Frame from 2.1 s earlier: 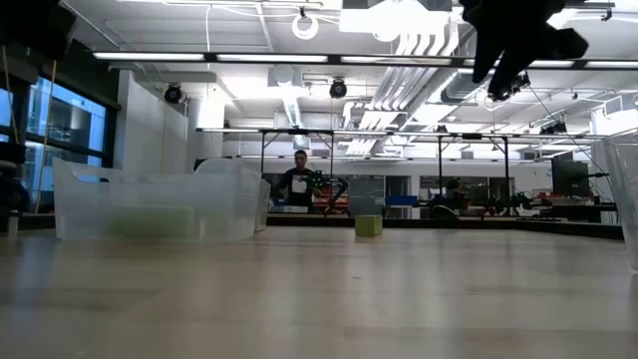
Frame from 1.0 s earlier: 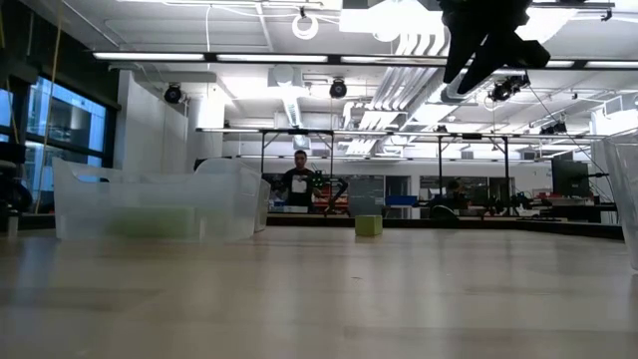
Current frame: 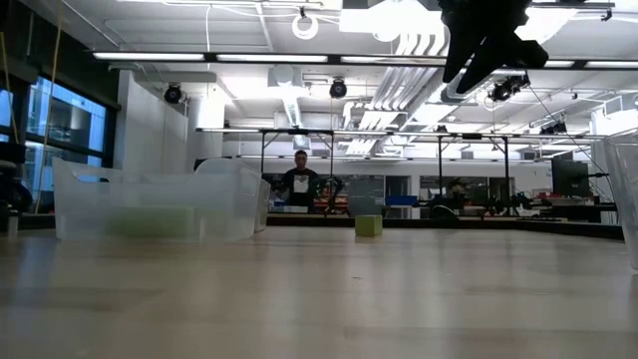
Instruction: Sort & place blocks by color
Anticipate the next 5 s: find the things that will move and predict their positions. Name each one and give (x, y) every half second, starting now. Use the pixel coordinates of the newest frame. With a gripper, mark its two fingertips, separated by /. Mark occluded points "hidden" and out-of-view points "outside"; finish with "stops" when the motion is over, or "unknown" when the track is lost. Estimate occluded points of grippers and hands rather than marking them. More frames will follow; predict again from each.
light green block: hidden (91, 102) (144, 95) (194, 101) (205, 155) (204, 198) (205, 211) (207, 216) stops
robot's left gripper: outside outside (159, 90)/(159, 90) (197, 97)/(197, 97) (212, 149)/(213, 149) (212, 186)/(212, 186) (210, 196)/(211, 196) (209, 197)/(212, 195) (208, 197)/(212, 195) (238, 151)/(243, 147) (259, 104)/(262, 100)
robot's right gripper: (445, 85)/(457, 94) (443, 84)/(455, 93) (423, 76)/(435, 85) (399, 70)/(410, 79) (397, 76)/(408, 84) (395, 82)/(406, 90) (384, 98)/(395, 106) (380, 95)/(391, 103) (371, 86)/(382, 95) (366, 82)/(378, 93) (340, 81)/(353, 98)

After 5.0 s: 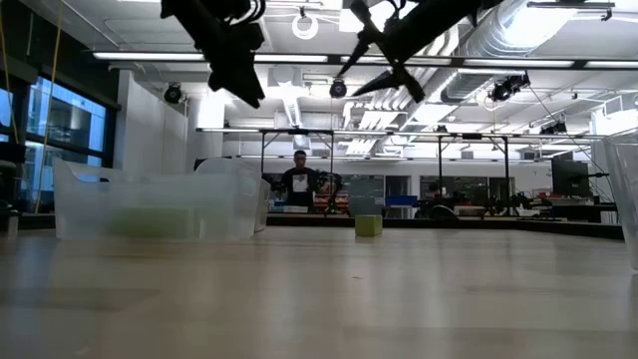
yellow arch block: (369, 225) (369, 225) (369, 225) (370, 225) (372, 225) (368, 222) (347, 205) (318, 156) (312, 95) (313, 62) (313, 47)
robot's left gripper: (259, 104)/(262, 100) (242, 97)/(245, 93) (236, 100)/(239, 97) (236, 101)/(239, 97) (236, 101)/(239, 97) (236, 101)/(239, 97) (236, 101)/(239, 97) (230, 104)/(233, 100) (236, 96)/(238, 90) (241, 89)/(242, 79) (255, 74)/(251, 60)
robot's right gripper: (340, 81)/(353, 98) (321, 98)/(336, 112) (343, 163)/(364, 169) (359, 201)/(383, 203) (360, 219)/(384, 220) (363, 235)/(386, 237) (357, 227)/(371, 229) (313, 166)/(325, 171) (314, 97)/(324, 103) (332, 71)/(339, 78) (328, 52)/(331, 63)

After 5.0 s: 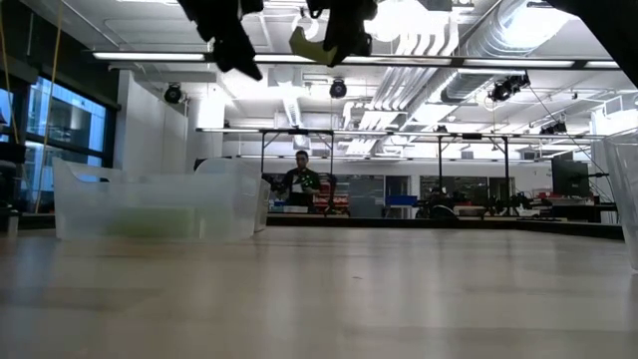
yellow arch block: (313, 47) (304, 36) (294, 33) (295, 35) (287, 46) (237, 85) (209, 127) (201, 163) (190, 198) (183, 211) (179, 219)
robot's left gripper: (255, 74)/(251, 60) (282, 43)/(279, 25) (291, 34)/(291, 15) (290, 28)/(290, 24) (283, 34)/(282, 32) (228, 73)/(227, 71) (205, 118)/(204, 116) (205, 159)/(205, 157) (203, 195)/(203, 193) (205, 199)/(204, 192) (232, 150)/(231, 136)
robot's right gripper: (328, 52)/(331, 63) (321, 42)/(322, 53) (308, 37)/(309, 48) (307, 36)/(309, 48) (306, 40)/(310, 55) (306, 38)/(313, 59) (307, 39)/(313, 61) (308, 47)/(315, 65) (308, 47)/(315, 65) (308, 47)/(315, 65) (319, 50)/(325, 68)

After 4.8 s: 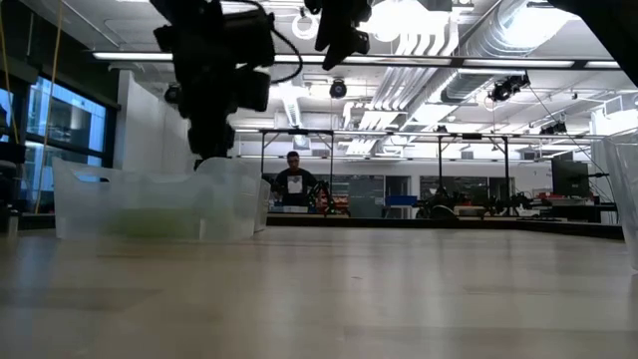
robot's left gripper: (220, 177)/(219, 166) (233, 72)/(230, 53) outside outside outside (119, 40)/(97, 17) (132, 77)/(113, 54) (143, 86)/(128, 67) (155, 90)/(144, 78) (162, 101)/(162, 94) (162, 101)/(162, 95)
robot's right gripper: (318, 51)/(325, 69) (322, 42)/(325, 63) (306, 34)/(309, 56) (270, 8)/(280, 35) outside/(259, 13) outside outside outside outside/(483, 6) (513, 22)/(505, 48) (491, 92)/(491, 112)

